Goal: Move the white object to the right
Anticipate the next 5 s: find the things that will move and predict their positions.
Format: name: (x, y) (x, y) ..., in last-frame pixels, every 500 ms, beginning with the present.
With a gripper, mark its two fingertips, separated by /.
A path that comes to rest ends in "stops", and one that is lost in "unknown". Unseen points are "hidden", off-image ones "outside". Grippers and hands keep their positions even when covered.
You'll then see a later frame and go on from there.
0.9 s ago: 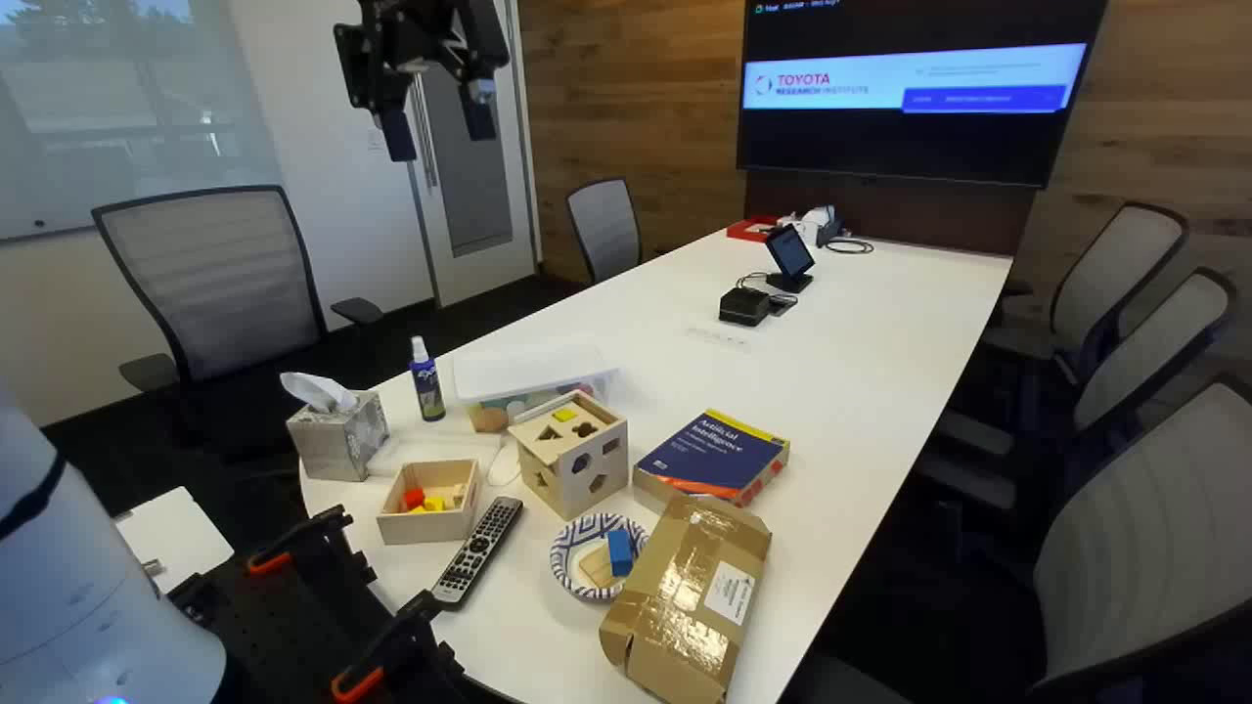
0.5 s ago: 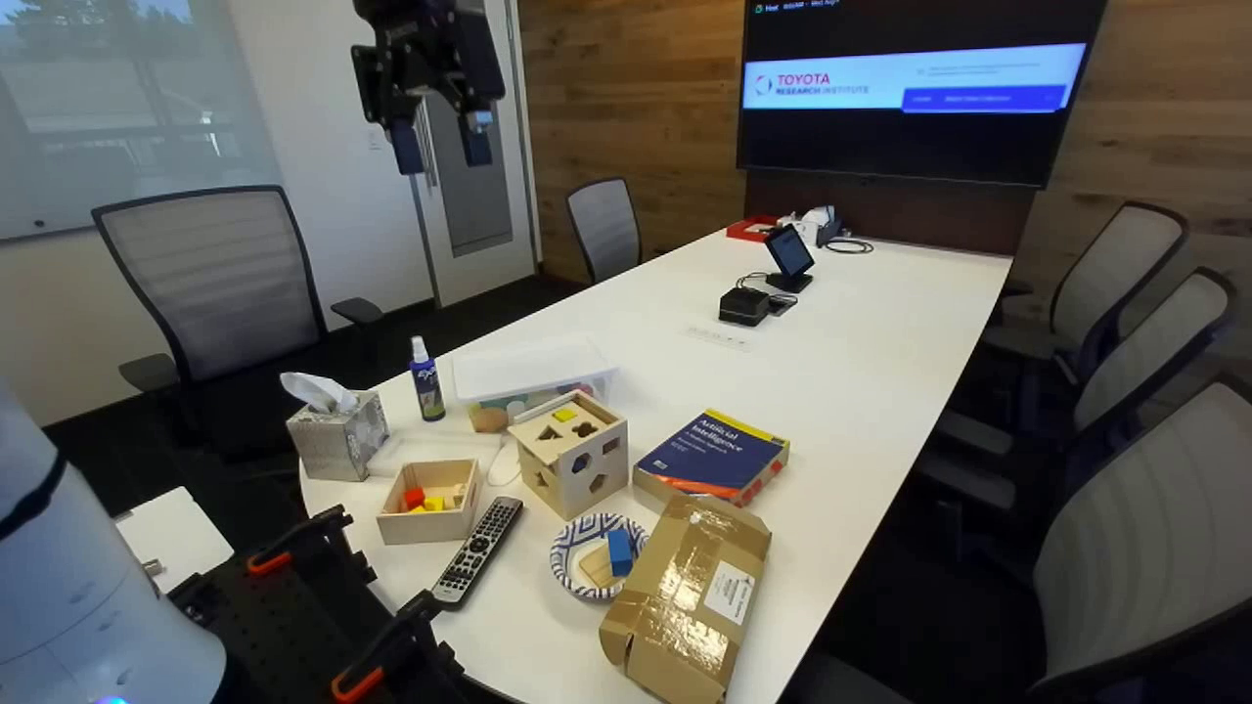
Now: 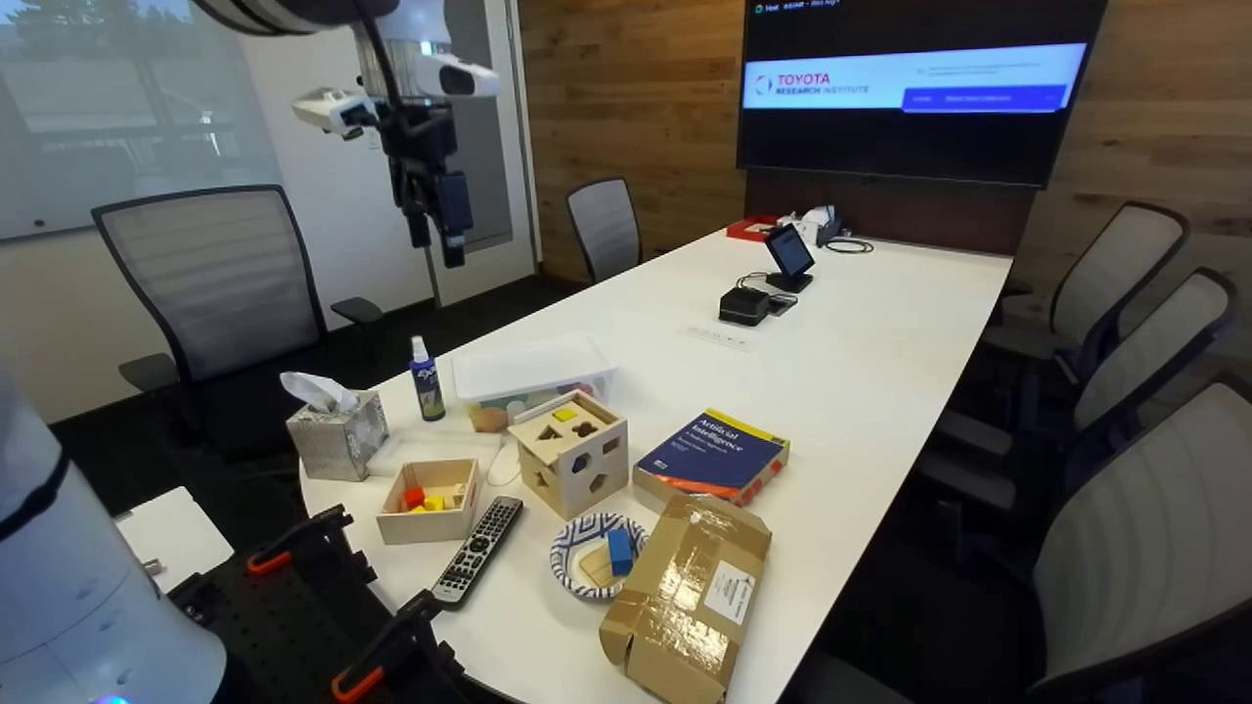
long white paper roll: (438, 452) (438, 452) (438, 452) (438, 452) (438, 452) (438, 452) (438, 452) (439, 452) (442, 451) (450, 441) (452, 421)
gripper: (457, 265)/(425, 247) (412, 330)/(401, 305) (384, 365)/(393, 333) (368, 408)/(392, 374) (382, 426)/(405, 395) (385, 452)/(408, 421) (379, 472)/(403, 441) (386, 477)/(404, 454) (395, 467)/(401, 460) (402, 458)/(405, 452) (403, 433)/(406, 428)

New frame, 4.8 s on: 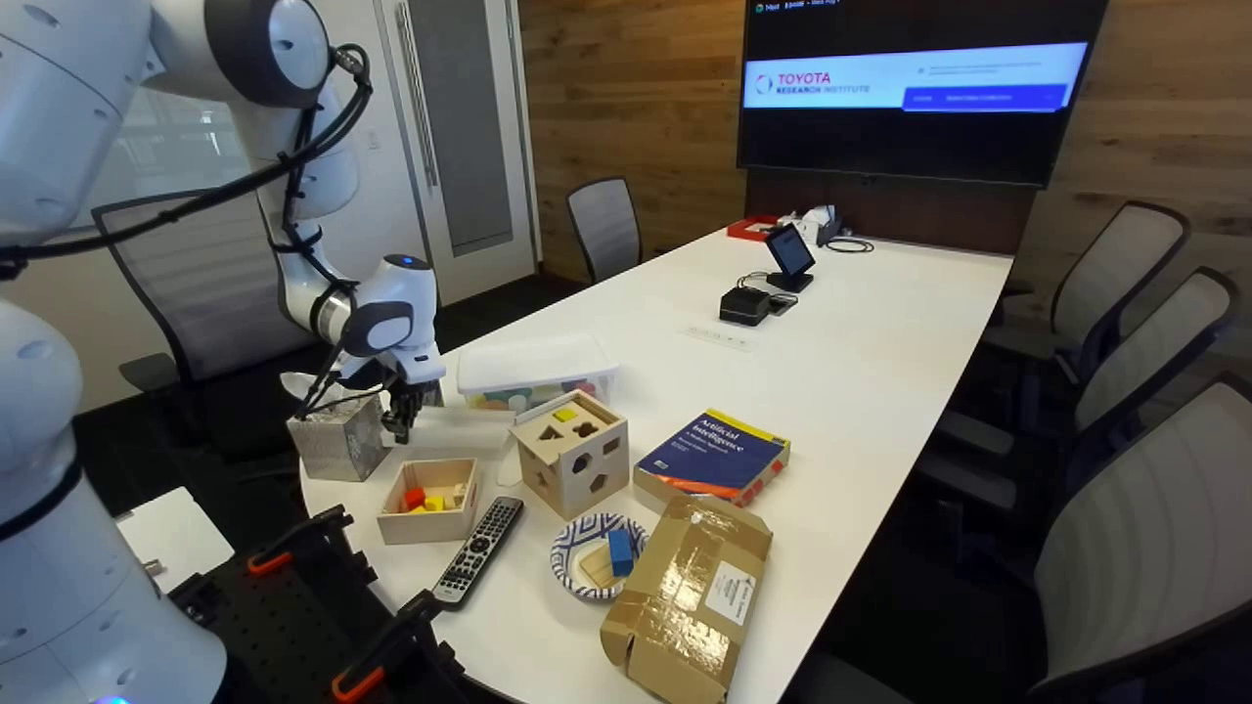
long white paper roll: (456, 428) (447, 410) (500, 375) (558, 339) (615, 310) (642, 326) (646, 370) (644, 398) (642, 410) (640, 420) (640, 420)
gripper: (404, 441)/(408, 436) (399, 426)/(402, 421) (407, 411)/(411, 406) (496, 373)/(497, 368) (593, 336)/(591, 332) (625, 351)/(621, 347) (633, 400)/(628, 397) (636, 420)/(631, 416) (654, 399)/(632, 385) (642, 356)/(613, 338) (610, 326)/(583, 310)

